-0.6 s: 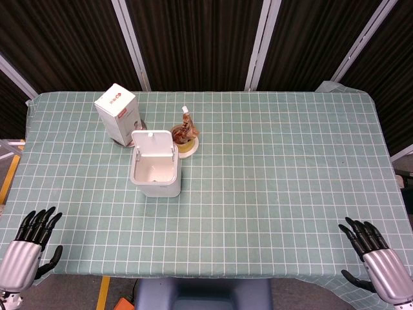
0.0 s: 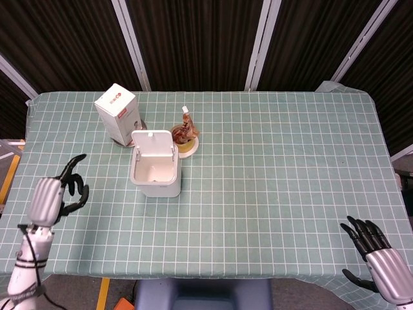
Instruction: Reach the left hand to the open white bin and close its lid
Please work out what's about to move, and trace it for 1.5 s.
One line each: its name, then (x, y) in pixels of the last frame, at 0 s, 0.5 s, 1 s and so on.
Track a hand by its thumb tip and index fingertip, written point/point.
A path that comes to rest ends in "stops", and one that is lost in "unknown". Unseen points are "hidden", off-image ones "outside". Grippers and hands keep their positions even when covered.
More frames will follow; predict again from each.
white bin lid: (154, 143) (154, 143) (154, 148) (154, 156)
left hand: (87, 186)/(85, 156) (128, 146)/(130, 126) (145, 155)/(152, 138) (142, 171)/(150, 154)

